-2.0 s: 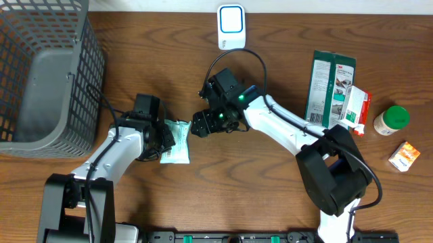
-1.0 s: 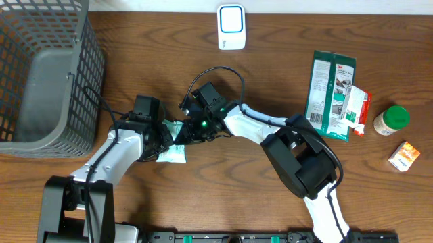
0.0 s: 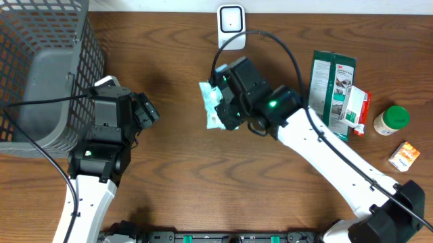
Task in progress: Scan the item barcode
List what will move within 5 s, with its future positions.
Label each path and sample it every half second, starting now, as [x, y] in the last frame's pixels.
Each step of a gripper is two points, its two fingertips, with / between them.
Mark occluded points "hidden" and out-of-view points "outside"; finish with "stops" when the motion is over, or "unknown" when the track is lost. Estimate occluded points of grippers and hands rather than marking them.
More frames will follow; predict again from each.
pale green wipes packet: [218, 105] [230, 20] hidden [234, 1] [234, 10] [237, 17] [251, 21] [289, 68] [315, 105] [320, 111] [320, 111]
robot's right gripper: [223, 106]/[223, 106] [241, 28]/[241, 28] [229, 13]/[229, 13] outside [234, 12]/[234, 12] [240, 21]/[240, 21] [251, 23]/[251, 23] [296, 69]/[296, 69] [304, 106]/[334, 106] [305, 94]/[337, 94] [304, 94]/[337, 94]

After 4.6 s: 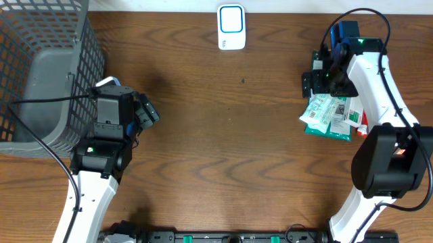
robot's right gripper: [304, 94]/[337, 94] [304, 94]/[337, 94] [304, 94]/[337, 94] [307, 94]/[340, 93] [310, 98]/[344, 98] [335, 45]/[378, 46] [386, 64]/outside [399, 130]/outside [387, 134]/outside [379, 131]/outside [376, 132]/outside

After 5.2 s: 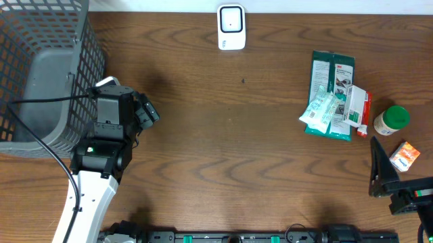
robot's left gripper: [118, 116]/[145, 101] [118, 116]/[145, 101] [118, 116]/[145, 101] [118, 116]/[145, 101] [118, 116]/[145, 101] [118, 116]/[145, 101] [118, 116]/[145, 101] [111, 121]/[139, 105] [67, 147]/[96, 131] [59, 155]/[87, 144] [74, 132]/[98, 128]
robot's right gripper: [374, 133]/outside [357, 164]/[420, 148] [341, 184]/[399, 173] [335, 131]/[387, 127] [327, 131]/[366, 135] [321, 136]/[359, 139] stops

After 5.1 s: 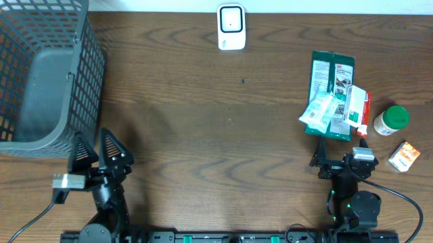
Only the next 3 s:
robot's left gripper: [81, 131]/[105, 126] [103, 142]/[127, 131] [102, 143]/[130, 133] stops

